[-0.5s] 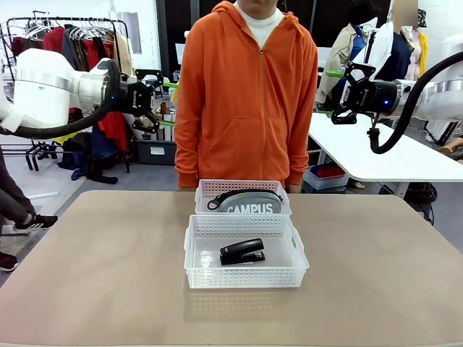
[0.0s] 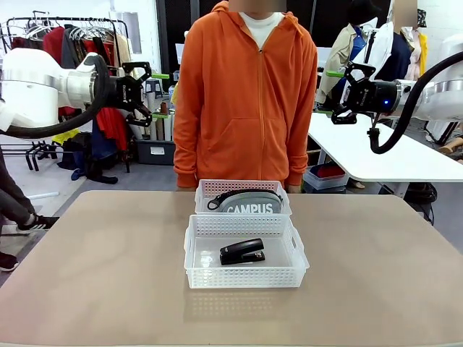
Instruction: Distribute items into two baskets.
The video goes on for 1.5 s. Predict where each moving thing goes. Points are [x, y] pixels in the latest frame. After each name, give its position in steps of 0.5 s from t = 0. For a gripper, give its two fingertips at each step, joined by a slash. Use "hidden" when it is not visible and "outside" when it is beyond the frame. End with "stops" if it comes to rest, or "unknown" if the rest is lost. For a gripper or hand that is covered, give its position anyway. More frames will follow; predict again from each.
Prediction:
robot's left gripper: [169, 79]/[169, 114] [164, 72]/[165, 108] stops

